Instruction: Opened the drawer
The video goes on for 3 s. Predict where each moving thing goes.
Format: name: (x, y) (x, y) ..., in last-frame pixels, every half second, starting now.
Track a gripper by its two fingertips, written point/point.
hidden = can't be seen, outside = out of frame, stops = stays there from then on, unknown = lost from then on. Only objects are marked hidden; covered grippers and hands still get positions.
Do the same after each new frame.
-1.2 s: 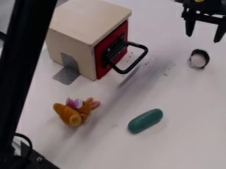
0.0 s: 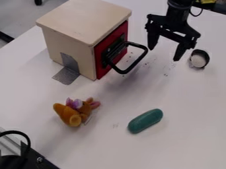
wooden drawer with red front and black handle: (94, 42) (94, 42) (94, 42) (98, 43) (103, 45) (124, 51) (145, 58)
black robot gripper: (151, 49)/(176, 60) (131, 56)/(154, 67) (130, 63)/(144, 69) (137, 68)/(144, 70) (142, 70)/(148, 72) (165, 77)/(171, 80) (188, 85)/(194, 88)

